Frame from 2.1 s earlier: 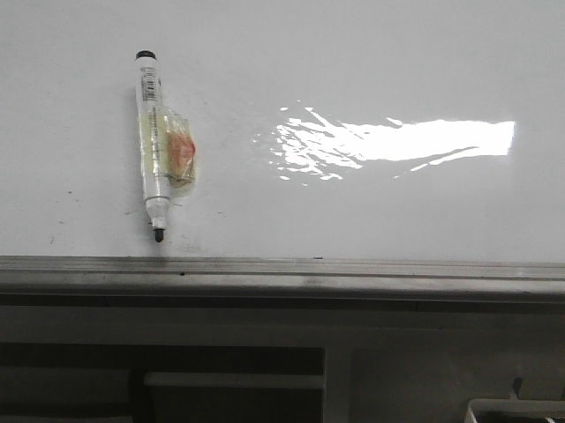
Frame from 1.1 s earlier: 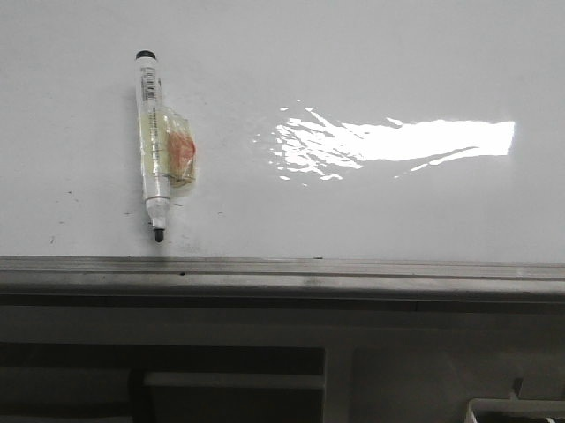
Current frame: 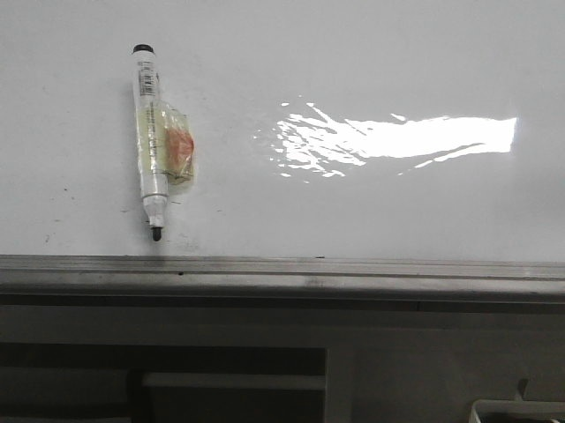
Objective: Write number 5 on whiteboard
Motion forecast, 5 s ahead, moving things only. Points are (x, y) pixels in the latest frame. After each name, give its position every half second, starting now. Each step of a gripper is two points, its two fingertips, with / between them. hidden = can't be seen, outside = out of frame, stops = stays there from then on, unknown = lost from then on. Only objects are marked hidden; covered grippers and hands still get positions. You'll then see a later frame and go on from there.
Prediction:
white marker with taped red magnet: (153, 145) (153, 145) (153, 145) (153, 145) (161, 146) (203, 151) (246, 156) (253, 157) (257, 151) (261, 146) (271, 150)
left gripper: outside outside outside outside (187, 221)/(154, 241) (188, 225)/(172, 260) (189, 228)/(191, 278) (192, 228)/(194, 281) (204, 233)/(204, 286) (216, 238)/(213, 291) (228, 216)/(219, 284)
right gripper: outside outside outside outside outside outside (411, 128)/(424, 84) (307, 109)/(326, 69) (265, 133)/(290, 99) (223, 158)/(253, 129) (214, 183)/(243, 150)

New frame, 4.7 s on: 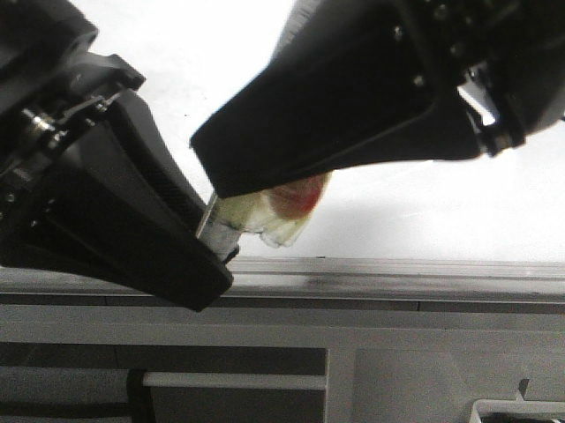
white marker with taped red magnet: (263, 144) (276, 154) (316, 137) (430, 31) (417, 28) (404, 24) (392, 32) (387, 75) (398, 95) (420, 114) (438, 116)
left gripper: (221, 240)/(217, 293) (233, 200)/(220, 277) (194, 134)/(180, 219) (0, 0)/(9, 37) outside outside outside outside outside outside outside
right gripper: (206, 167)/(238, 141) (219, 193)/(246, 156) (264, 180)/(283, 137) (399, 45)/(408, 16) (388, 44)/(398, 15) (376, 42)/(388, 14) (364, 51)/(376, 25) (355, 103)/(368, 75) (362, 129)/(376, 100) (380, 146)/(396, 118) (396, 145)/(412, 118)

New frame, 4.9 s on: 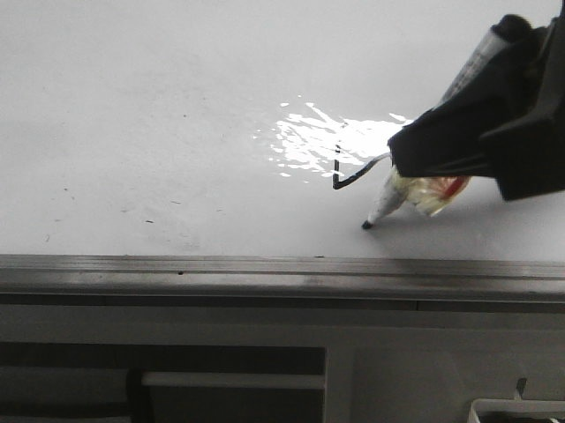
white marker with taped red magnet: (439, 129) (435, 64) (431, 15) (420, 31) (410, 46) (406, 51) (398, 59) (393, 62) (401, 55) (422, 42) (440, 19)
right gripper: (395, 160)/(411, 132) (398, 85)/(412, 59) (399, 28)/(411, 3) (388, 46)/(401, 21) (377, 64)/(390, 38) (373, 70)/(387, 44) (365, 79)/(378, 52) (360, 84)/(374, 55) (368, 75)/(383, 47) (391, 61)/(404, 34) (408, 37)/(421, 13)

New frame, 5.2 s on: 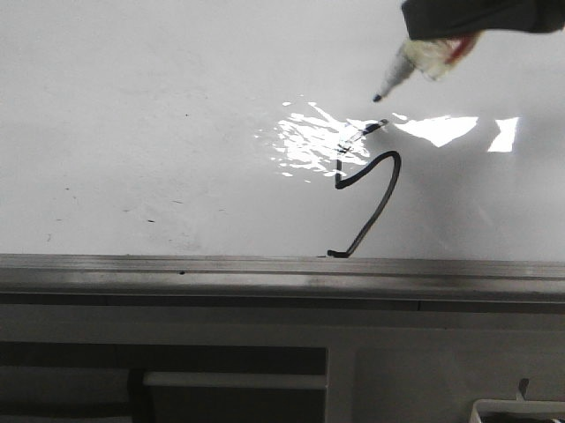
white marker with taped red magnet: (441, 4) (335, 0) (274, 4) (241, 10) (218, 14) (213, 17) (184, 40) (166, 51) (192, 89) (192, 106) (185, 108)
left gripper: outside (13, 0)/(19, 35) (136, 40)/(122, 99) (178, 77)/(183, 125) (204, 101)/(220, 142) (205, 106)/(221, 146) (185, 121)/(198, 146) (179, 136)/(164, 149) (209, 171)/(181, 182) (213, 182)/(184, 194) (213, 181)/(183, 195)
right gripper: (408, 23)/(421, 0) (301, 6)/(315, 0) (239, 15)/(256, 0) (204, 17)/(223, 0) (183, 19)/(202, 0) (181, 24)/(200, 0) outside outside outside outside outside

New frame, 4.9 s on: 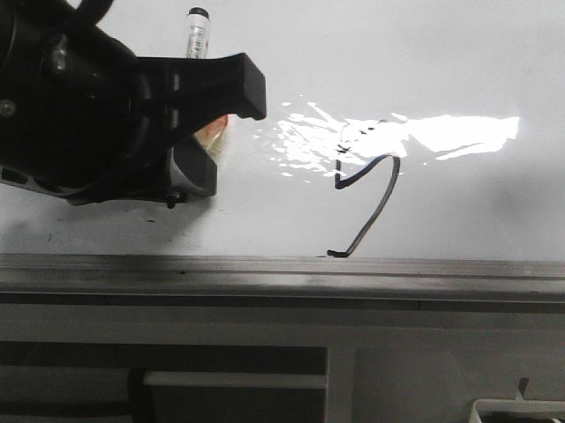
white marker with taped red magnet: (185, 108) (183, 108) (184, 109) (189, 119) (189, 125) (187, 127) (187, 127) (187, 127) (187, 127) (189, 127) (200, 126)
left gripper: (213, 182)/(183, 195) (213, 180)/(183, 194) (214, 180)/(184, 194) (224, 177)/(185, 193) (253, 168)/(182, 192) (258, 115)/(159, 159) outside outside outside outside outside

